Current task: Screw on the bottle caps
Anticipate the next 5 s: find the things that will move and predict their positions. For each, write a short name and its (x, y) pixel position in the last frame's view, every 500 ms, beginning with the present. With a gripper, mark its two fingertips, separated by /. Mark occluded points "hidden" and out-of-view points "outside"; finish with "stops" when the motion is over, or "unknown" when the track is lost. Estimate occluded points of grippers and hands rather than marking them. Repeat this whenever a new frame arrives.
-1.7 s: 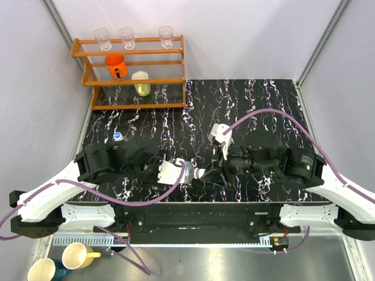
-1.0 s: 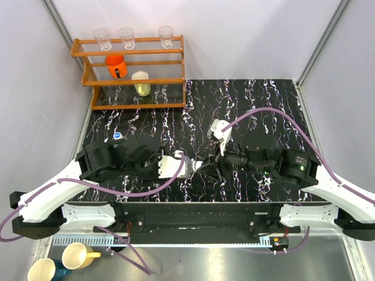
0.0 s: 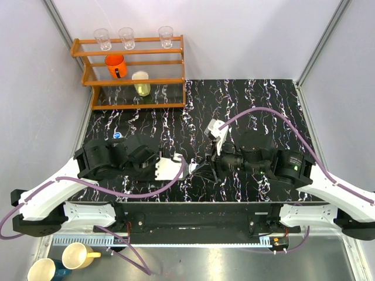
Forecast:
labelled clear plastic bottle: (174, 168) (171, 163) (168, 160) (166, 156) (168, 147) (173, 142) (172, 156) (173, 165) (176, 163) (178, 153) (179, 147)
blue and white bottle cap: (195, 168) (193, 161) (190, 157) (187, 154) (189, 143) (192, 132) (181, 136) (178, 143) (181, 144) (181, 134) (182, 125)
robot's left gripper: (155, 163)/(154, 180) (152, 160)/(152, 177) (154, 156)/(155, 173) (150, 150)/(152, 167) (150, 143)/(153, 159) (160, 138)/(167, 155) (172, 160)/(173, 178) (188, 176)/(181, 193) (187, 167)/(181, 186) (188, 155)/(185, 174) (190, 151)/(189, 168)
robot's right gripper: (192, 172)/(195, 166) (188, 169)/(191, 164) (186, 159)/(190, 154) (184, 155)/(188, 153) (184, 147)/(188, 148) (185, 139)/(199, 136) (202, 167)/(209, 138) (197, 151)/(197, 112) (186, 135)/(174, 106) (189, 144)/(172, 120) (188, 142)/(173, 120)

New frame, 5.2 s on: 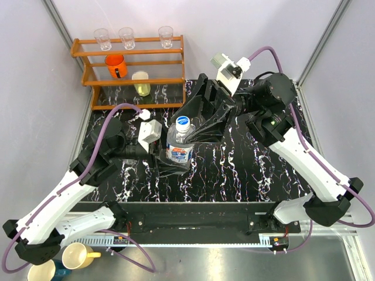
labelled clear plastic bottle: (180, 145) (180, 143) (176, 134) (167, 120) (162, 120) (174, 150) (171, 166) (171, 165) (170, 159) (164, 139) (158, 120)
blue and white bottle cap: (183, 123) (182, 120) (177, 110) (167, 97) (160, 98) (174, 124) (173, 141) (172, 141) (170, 135) (164, 117) (158, 99)
robot's left gripper: (189, 150)/(189, 167) (189, 150)/(189, 167) (183, 139)/(188, 154) (170, 126)/(180, 138) (170, 126)/(179, 139) (188, 159)/(184, 176) (184, 176)/(174, 193) (185, 174)/(175, 191) (186, 170)/(178, 188) (180, 139)/(184, 154) (162, 124)/(173, 134)
robot's right gripper: (184, 141)/(171, 120) (174, 128)/(171, 120) (169, 114)/(170, 107) (157, 95)/(165, 91) (155, 123)/(176, 100) (192, 143)/(195, 108) (172, 156)/(164, 128) (174, 158)/(163, 136) (166, 147)/(162, 138) (166, 118)/(168, 111) (158, 97)/(166, 93)

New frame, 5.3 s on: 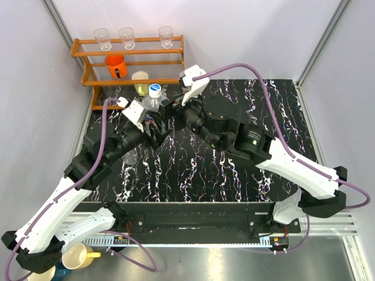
labelled clear plastic bottle: (155, 110) (164, 143) (169, 166) (169, 166) (170, 163) (171, 146) (165, 123) (166, 141) (167, 160) (168, 172) (169, 170)
blue and white bottle cap: (155, 90) (166, 120) (171, 142) (171, 142) (171, 140) (169, 124) (164, 101) (166, 120) (168, 138) (169, 150) (170, 148)
robot's left gripper: (160, 119)/(172, 129) (187, 151)/(184, 167) (183, 177)/(171, 193) (183, 175)/(172, 191) (184, 172)/(174, 189) (185, 147)/(185, 163) (168, 122)/(178, 134) (172, 130)/(181, 143) (184, 175)/(175, 191) (181, 181)/(170, 196) (182, 179)/(171, 194)
robot's right gripper: (150, 110)/(172, 97) (196, 134)/(201, 102) (174, 153)/(166, 127) (175, 153)/(164, 133) (173, 148)/(166, 137) (168, 125)/(168, 117) (157, 100)/(163, 94) (158, 114)/(180, 97) (197, 154)/(194, 122) (179, 162)/(167, 138) (179, 160)/(165, 139)

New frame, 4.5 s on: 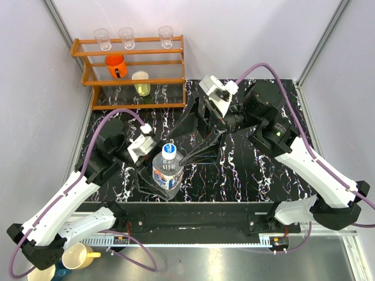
labelled clear plastic bottle: (168, 172) (169, 170) (170, 168) (171, 164) (172, 150) (169, 129) (170, 139) (171, 165) (168, 170) stops
blue and white bottle cap: (169, 150) (170, 148) (171, 147) (171, 142) (170, 127) (168, 108) (170, 118) (172, 143) (169, 148) stops
robot's left gripper: (181, 181)/(170, 196) (182, 179)/(171, 194) (184, 176)/(174, 192) (185, 172)/(176, 189) (186, 155)/(184, 171) (172, 131)/(180, 143) (173, 135)/(181, 147) (183, 176)/(174, 191) (181, 179)/(170, 194) stops
robot's right gripper: (179, 162)/(167, 138) (179, 160)/(165, 138) (173, 157)/(161, 140) (167, 148)/(162, 140) (164, 131)/(163, 123) (160, 107)/(166, 102) (157, 117)/(176, 101) (195, 161)/(191, 129) (171, 166)/(164, 142) (168, 163)/(161, 144) (160, 154)/(157, 146)

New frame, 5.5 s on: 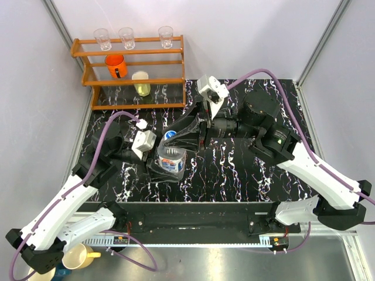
labelled clear plastic bottle: (172, 157) (173, 149) (174, 144) (173, 146) (165, 147) (152, 141) (150, 145) stops
blue and white bottle cap: (171, 137) (174, 128) (174, 123) (168, 126) (156, 132) (148, 127) (146, 130) (147, 133) stops
robot's left gripper: (184, 160)/(181, 177) (181, 147)/(183, 162) (181, 145)/(183, 162) (164, 141)/(171, 165) (125, 115)/(144, 139) (114, 113)/(137, 130) (121, 118)/(144, 133) (126, 121)/(148, 136) stops
robot's right gripper: (162, 140)/(163, 132) (164, 134)/(169, 120) (166, 127)/(170, 119) (159, 127)/(164, 120) (151, 134)/(155, 128) (142, 130)/(147, 125) (142, 132)/(146, 127) (143, 134)/(147, 129) (143, 135)/(148, 131) (141, 143)/(152, 133) (139, 144)/(152, 131)

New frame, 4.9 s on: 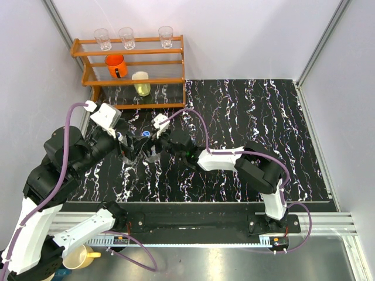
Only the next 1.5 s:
robot's left gripper: (127, 121)/(148, 136) (128, 121)/(149, 136) (137, 116)/(158, 129) (128, 105)/(149, 112)
robot's right gripper: (139, 144)/(152, 131) (138, 142)/(151, 128) (158, 120)/(176, 107) (213, 115)/(236, 113)

